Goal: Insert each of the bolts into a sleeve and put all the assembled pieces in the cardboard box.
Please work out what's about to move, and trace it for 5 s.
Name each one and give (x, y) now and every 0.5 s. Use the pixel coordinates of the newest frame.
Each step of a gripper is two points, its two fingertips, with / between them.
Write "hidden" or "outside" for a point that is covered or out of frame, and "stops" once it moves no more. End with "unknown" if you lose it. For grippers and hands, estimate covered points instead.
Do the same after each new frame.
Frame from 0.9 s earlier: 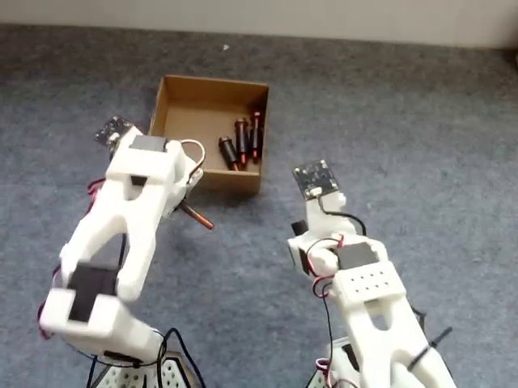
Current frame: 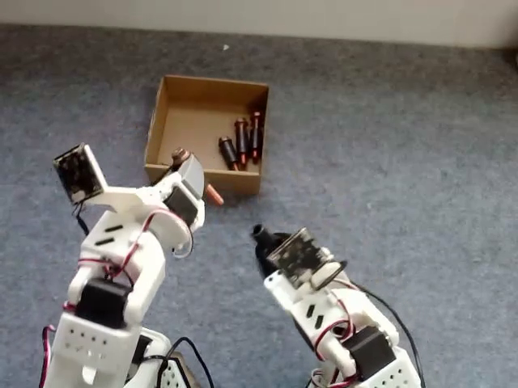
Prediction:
copper bolt: (199, 178) (216, 196) (224, 210) (231, 219) (240, 228) (255, 233) (261, 221) (245, 181) (227, 151) hidden (225, 160)
black sleeve: (265, 238) (251, 244) (249, 241) (249, 240) (251, 239) (259, 237) (262, 223) (247, 183) (229, 154) hidden (227, 162)
bolt with black sleeve: (230, 154) (230, 154) (230, 154) (230, 154) (230, 154) (230, 154) (230, 154) (230, 154) hidden hidden (204, 166)
left gripper: (178, 163)/(193, 155) (194, 180)/(211, 172) (202, 195)/(219, 188) (211, 205)/(227, 198) (217, 215)/(236, 209) (210, 224)/(241, 222) (187, 230)/(218, 227) (154, 224)/(171, 221) (148, 215)/(157, 216) stops
right gripper: (258, 247)/(274, 235) (245, 252)/(261, 238) (241, 248)/(258, 235) (240, 246)/(257, 233) (240, 244)/(257, 231) (247, 240)/(264, 227) (249, 224)/(267, 210) (233, 184)/(253, 170) (218, 158)/(236, 146) (225, 159)/(243, 148) (240, 163)/(260, 151)

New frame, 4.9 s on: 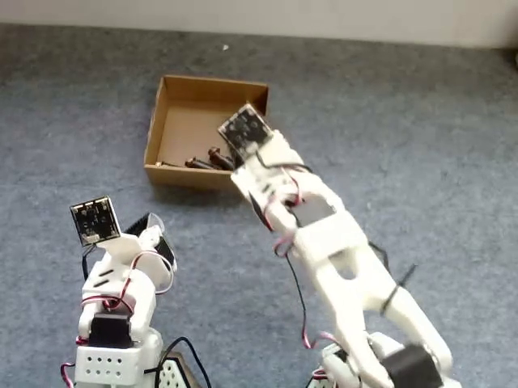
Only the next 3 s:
left gripper: (148, 215)/(157, 216) (148, 215)/(157, 216) (148, 216)/(156, 216) (147, 217)/(155, 217) (152, 245)/(160, 245) (154, 270)/(162, 271) (154, 270)/(162, 271)
right gripper: (232, 158)/(253, 145) (271, 182)/(285, 176) (294, 208)/(303, 205) (305, 234)/(313, 231) (311, 269)/(319, 264) (312, 282)/(321, 278) (312, 282)/(321, 278)

